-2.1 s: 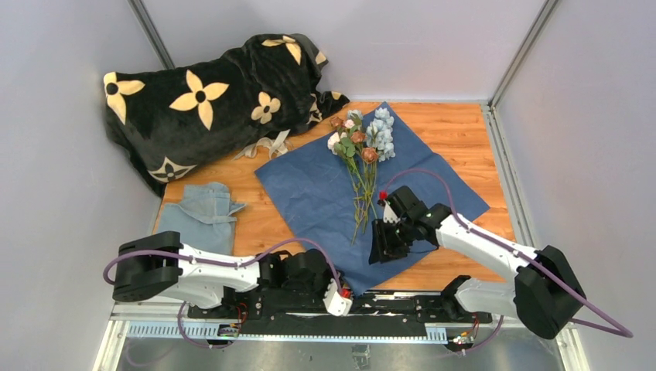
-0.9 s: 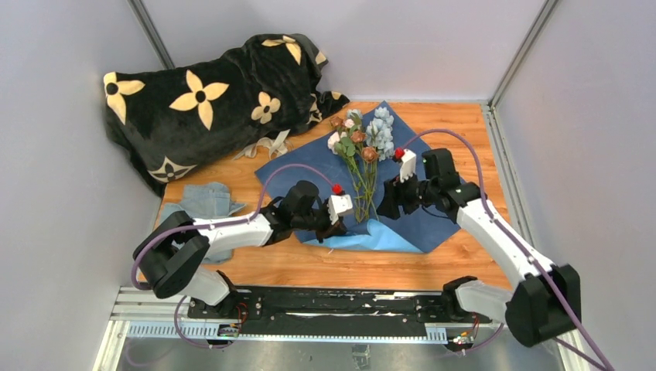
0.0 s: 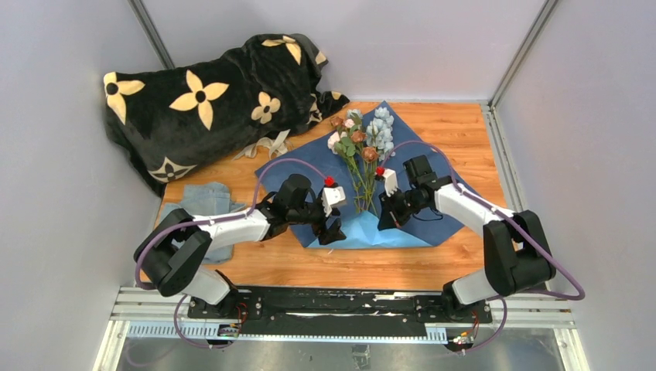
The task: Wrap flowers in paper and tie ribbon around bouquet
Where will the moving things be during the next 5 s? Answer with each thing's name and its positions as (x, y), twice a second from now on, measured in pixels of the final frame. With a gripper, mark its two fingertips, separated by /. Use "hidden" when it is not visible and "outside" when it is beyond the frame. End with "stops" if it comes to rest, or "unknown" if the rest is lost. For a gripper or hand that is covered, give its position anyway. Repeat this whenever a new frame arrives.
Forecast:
robot's left gripper: (340, 214)/(346, 237) (330, 207)/(342, 228) (335, 194)/(343, 220) (347, 215)/(347, 227) (345, 219)/(344, 231) (344, 219)/(344, 231) (329, 216)/(332, 224) (317, 219)/(321, 226) stops
robot's right gripper: (379, 227)/(379, 227) (386, 209)/(386, 209) (386, 204)/(386, 204) (387, 204)/(387, 204) (393, 195)/(397, 194) (376, 239)/(376, 239) (386, 235)/(386, 235) (389, 238)/(389, 238) (369, 227)/(369, 227) (408, 231)/(408, 231) (438, 232)/(438, 232)

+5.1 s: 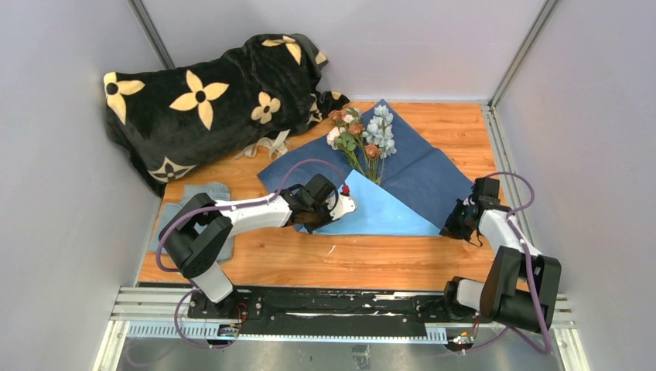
robot's left gripper: (318, 220)/(319, 225) (317, 220)/(318, 224) (323, 219)/(324, 222) (317, 229)/(316, 231) (299, 236)/(299, 236) (290, 205)/(290, 205) (338, 216)/(339, 217) (348, 223)/(348, 223) (348, 223)/(349, 223) (390, 205)/(392, 208) (388, 213)/(390, 216)
robot's right gripper: (442, 232)/(442, 232) (385, 206)/(385, 206) (357, 233)/(357, 233) (357, 233)/(357, 233) (358, 233)/(358, 233) (360, 231)/(360, 231) (362, 230)/(362, 230) (371, 225)/(371, 225) (423, 238)/(426, 240) (413, 229)/(430, 243) (412, 219)/(422, 231)

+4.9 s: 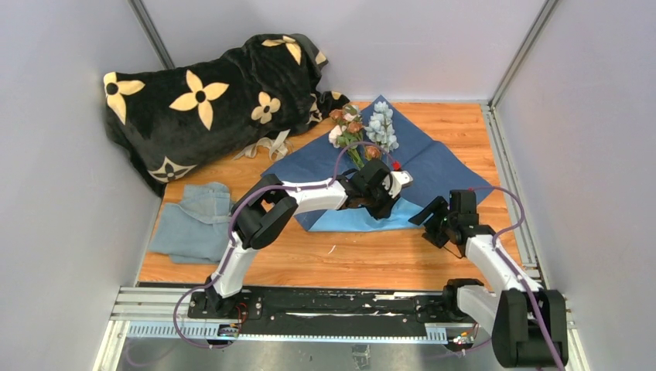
blue wrapping paper: (376, 175) (378, 175) (375, 173) (349, 171) (343, 167) (342, 167) (343, 168) stops
robot's left gripper: (388, 213)/(390, 216) (386, 209)/(390, 213) (377, 194)/(384, 202) (374, 190)/(382, 198) (327, 140)/(345, 149) (325, 159)/(341, 160) (340, 168)/(340, 168) (328, 179)/(328, 179) stops
robot's right gripper: (412, 220)/(424, 234) (422, 228)/(422, 228) (423, 219)/(423, 219) (389, 217)/(389, 217) (373, 223)/(373, 223) (371, 222)/(371, 222) (370, 223)/(370, 223) (359, 234)/(365, 223) (375, 210)/(375, 210) (399, 210)/(399, 210) (378, 178)/(378, 178)

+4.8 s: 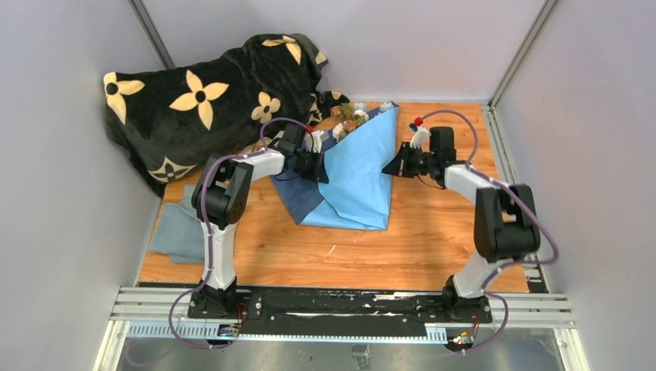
robot's left gripper: (327, 181)/(327, 181) (326, 181)/(326, 181) (324, 181)/(324, 181) (316, 179)/(325, 183) (348, 217)/(350, 218) (344, 223)/(344, 224) (324, 223)/(324, 223) (310, 225)/(310, 225) (299, 225)/(299, 225) (254, 192)/(274, 184) (273, 176)/(276, 175)
robot's right gripper: (382, 171)/(382, 171) (396, 174)/(396, 174) (350, 207)/(350, 207) (351, 226)/(351, 226) stops

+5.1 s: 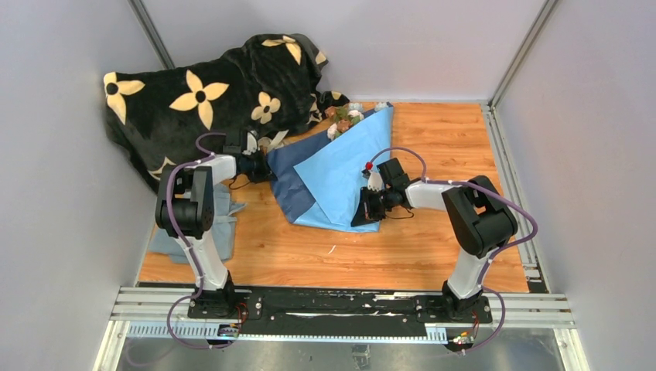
blue wrapping paper: (336, 172) (357, 170) (368, 169) (369, 169) (369, 169) (368, 165) (371, 166) stops
bunch of flowers: (358, 148) (361, 145) (367, 146) (367, 146) (367, 146) (368, 143) (372, 142) stops
robot's left gripper: (277, 177)/(277, 177) (343, 149)/(343, 149) (380, 162)/(380, 162) (380, 175)/(380, 175) (380, 173)/(380, 173) (393, 155)/(393, 155) (397, 159)/(397, 159) (391, 162)/(391, 162) stops
robot's right gripper: (354, 225)/(354, 225) (353, 225)/(353, 225) (358, 229)/(358, 229) (376, 231)/(376, 231) (395, 191)/(403, 194) (379, 191)/(379, 191) (375, 195)/(376, 196) (395, 193)/(403, 195) (386, 173)/(400, 176) (391, 164)/(406, 167) (384, 173)/(397, 178)

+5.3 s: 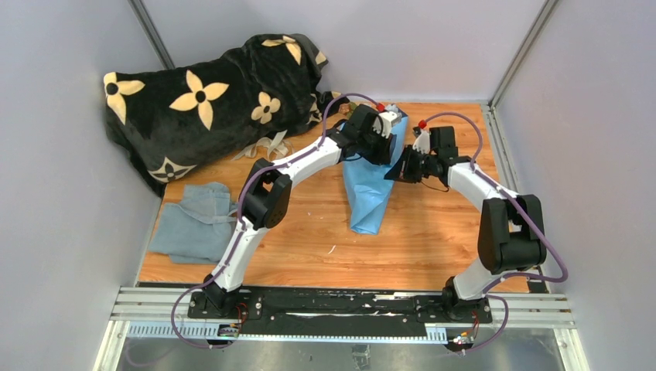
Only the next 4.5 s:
robot's left gripper: (390, 161)/(391, 161) (379, 153)/(382, 159) (373, 206)/(374, 213) (377, 216)/(373, 235) (367, 246)/(360, 260) (369, 209)/(369, 210) (347, 212)/(347, 213) (363, 210)/(364, 215) (380, 225)/(380, 235) (384, 236)/(382, 246)

